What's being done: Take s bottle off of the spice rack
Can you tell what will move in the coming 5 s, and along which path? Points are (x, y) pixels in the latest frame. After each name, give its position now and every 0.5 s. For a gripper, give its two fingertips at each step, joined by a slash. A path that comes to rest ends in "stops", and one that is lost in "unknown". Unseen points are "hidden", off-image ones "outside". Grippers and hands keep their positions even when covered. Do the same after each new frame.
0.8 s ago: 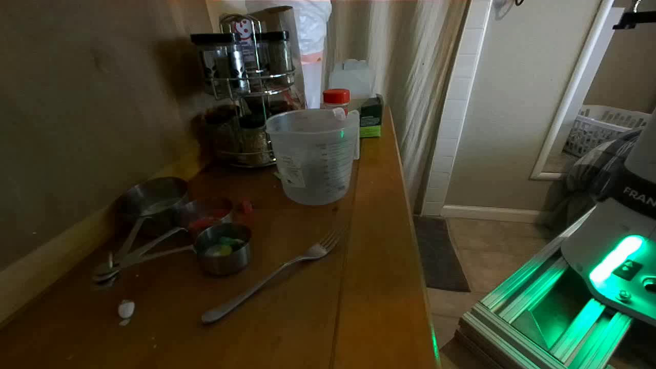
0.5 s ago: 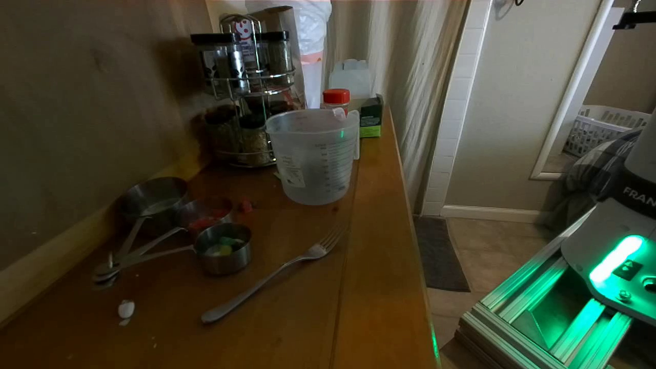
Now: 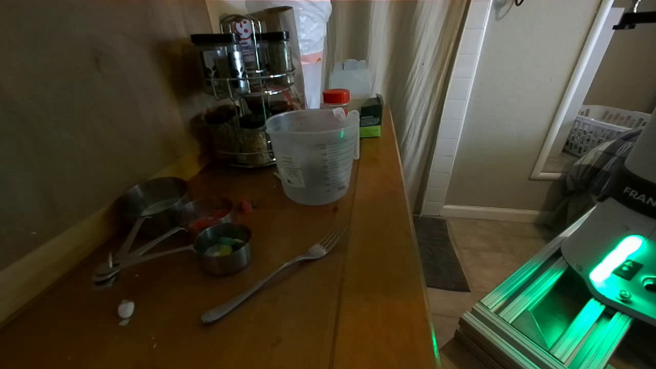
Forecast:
spice bottle with black lid: (227, 65) (227, 65) (227, 65) (227, 65) (227, 65) (227, 65) (227, 65) (227, 65) (229, 65) (230, 38) (268, 35)
gripper: outside outside outside outside outside (253, 26)/(199, 22) (249, 31)/(198, 28) (245, 46)/(204, 45) (238, 47)/(214, 47) (239, 23)/(213, 22) outside

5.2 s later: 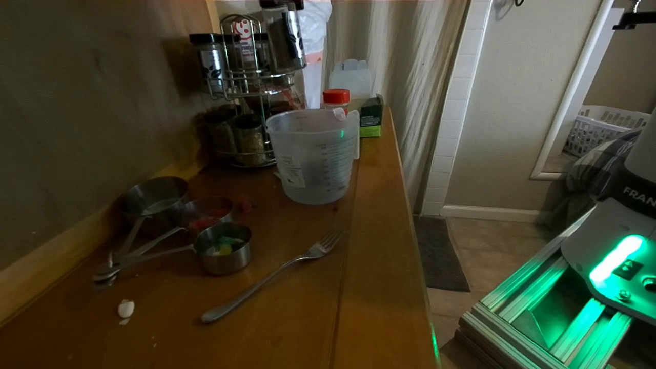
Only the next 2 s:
spice bottle with black lid: (284, 35) (297, 92) (305, 121) (309, 147) (311, 169)
gripper: (294, 7)/(271, 5) (310, 73)/(290, 71) (319, 100)/(300, 100) (319, 128)/(300, 131) (326, 128)/(294, 132)

